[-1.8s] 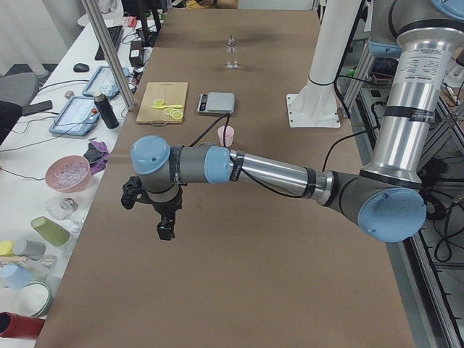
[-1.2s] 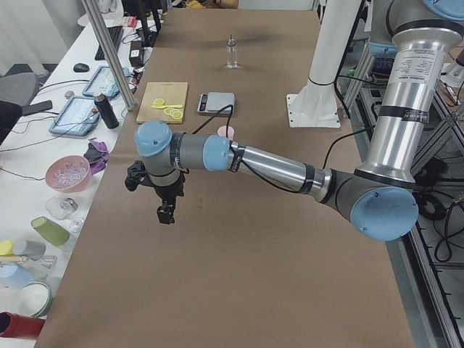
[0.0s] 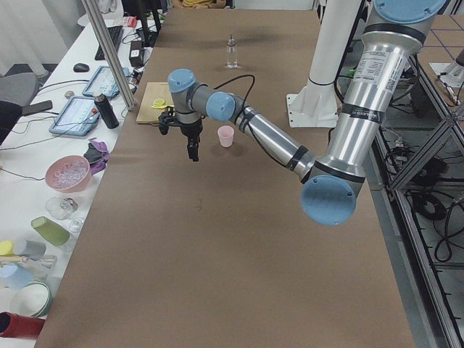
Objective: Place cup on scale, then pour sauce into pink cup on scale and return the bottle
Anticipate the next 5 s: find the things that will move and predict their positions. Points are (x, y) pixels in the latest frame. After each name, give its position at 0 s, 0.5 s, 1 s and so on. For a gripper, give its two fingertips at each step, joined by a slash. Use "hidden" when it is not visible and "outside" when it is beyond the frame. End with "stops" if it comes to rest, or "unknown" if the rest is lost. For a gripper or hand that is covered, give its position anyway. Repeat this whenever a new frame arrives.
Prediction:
robot's left gripper: (195, 162)/(197, 144) (205, 148)/(205, 132) (217, 139)/(216, 124) (226, 133)/(224, 119) (228, 134)/(226, 121) (226, 135)/(225, 124) (225, 138)/(223, 127) (223, 140)/(222, 130) (222, 142)/(221, 133) (224, 141)/(222, 132) (226, 141)/(224, 133)
robot's right gripper: (216, 3)/outside (218, 4)/outside (221, 5)/outside (226, 16)/(224, 12) (232, 26)/(226, 22) (236, 34)/(228, 31) (236, 40)/(227, 37) (238, 45)/(228, 42) (241, 46)/(230, 44) (240, 47)/(228, 46) (240, 51)/(228, 50)

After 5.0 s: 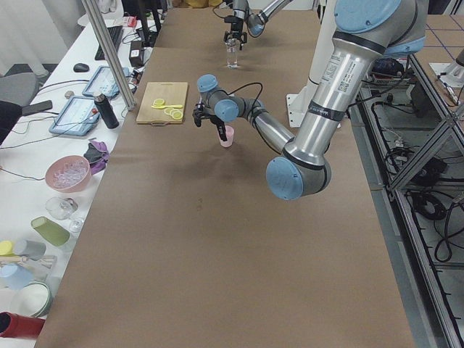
pink plastic cup: (226, 136) (226, 134) (226, 133) (225, 128) (222, 117) (219, 106) (215, 100) (212, 93) (209, 88) (211, 89) (213, 91)
robot's left gripper: (226, 141)/(224, 133) (226, 140)/(226, 134) (226, 138)/(226, 137) (227, 132)/(227, 132) (224, 119)/(224, 119) (221, 107)/(220, 107) (215, 97)/(215, 96) (211, 91)/(210, 90) (214, 90)/(213, 89) (217, 91)/(217, 91) (218, 92)/(218, 92)
robot's right gripper: (240, 51)/(229, 50) (242, 55)/(230, 54) (243, 59)/(231, 57) (242, 59)/(230, 58) (241, 59)/(228, 58) (239, 60)/(229, 59) (238, 59)/(229, 58) (235, 60)/(226, 60) (225, 62)/(216, 60) (221, 61)/(212, 59) (221, 65)/(213, 63)

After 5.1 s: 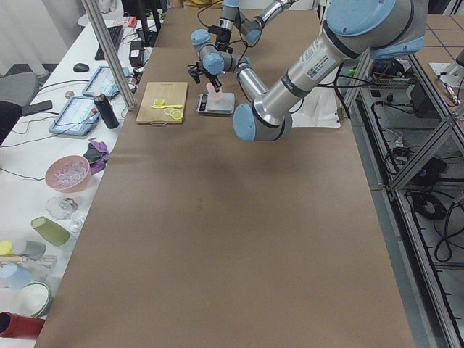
robot's left gripper: (218, 92)/(218, 92) (221, 93)/(215, 86) (222, 93)/(215, 81) (220, 98)/(215, 86) (218, 109)/(214, 95) (214, 125)/(212, 110) (211, 153)/(211, 137) (203, 180)/(206, 162) (195, 207)/(202, 187) (189, 235)/(197, 213) (195, 250)/(202, 226)
robot's right gripper: (222, 66)/(213, 64) (223, 66)/(214, 63) (222, 68)/(213, 65) (221, 71)/(212, 68) stops

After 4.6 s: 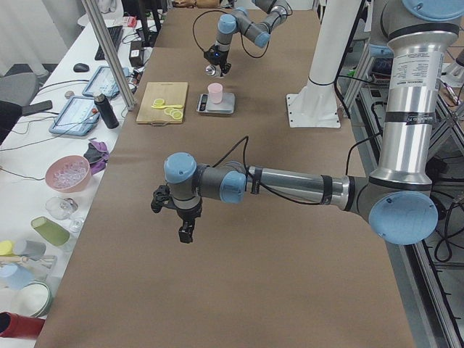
clear glass sauce bottle: (213, 71) (213, 71) (214, 71) (214, 70) (216, 69) (217, 68) (218, 67) stops
robot's left gripper: (190, 240)/(198, 217) (195, 250)/(202, 227) (196, 245)/(204, 222) (203, 241)/(210, 217) (210, 244)/(216, 219) stops
robot's right gripper: (221, 76)/(213, 70) (221, 74)/(213, 68) (222, 73)/(213, 66) (223, 74)/(214, 67) (224, 72)/(215, 65) (224, 70)/(216, 63) (225, 69)/(216, 62) (225, 69)/(217, 62) (226, 68)/(217, 61) (226, 66)/(218, 58) (227, 63)/(219, 55)

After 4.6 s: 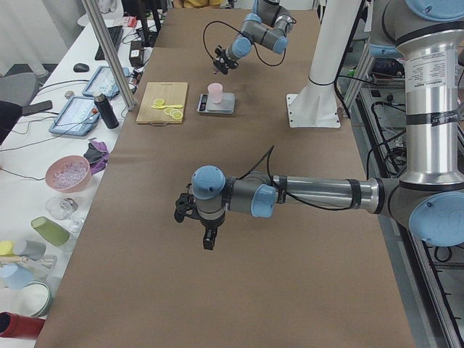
clear glass sauce bottle: (220, 65) (221, 65) (222, 65) (222, 64) (222, 64) (222, 63) (220, 61) (217, 60) (215, 56) (215, 50) (219, 44)
robot's right gripper: (226, 65)/(218, 57) (227, 63)/(219, 55) (228, 63)/(220, 55) (228, 63)/(220, 56) (228, 63)/(220, 55) (228, 64)/(220, 55) (229, 67)/(222, 58) (225, 67)/(217, 59) (219, 62)/(211, 55) (220, 55)/(211, 50) (222, 48)/(214, 44)

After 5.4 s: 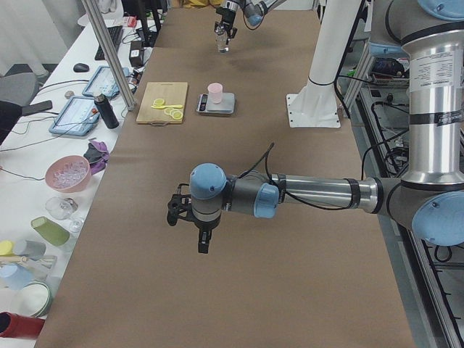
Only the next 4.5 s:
robot's right gripper: (226, 45)/(218, 42) (231, 44)/(222, 42) (233, 44)/(224, 42) (233, 44)/(225, 43) (233, 45)/(225, 43) (233, 46)/(225, 44) (233, 45)/(224, 44) (234, 45)/(224, 43) (237, 43)/(226, 41) (242, 38)/(232, 35)

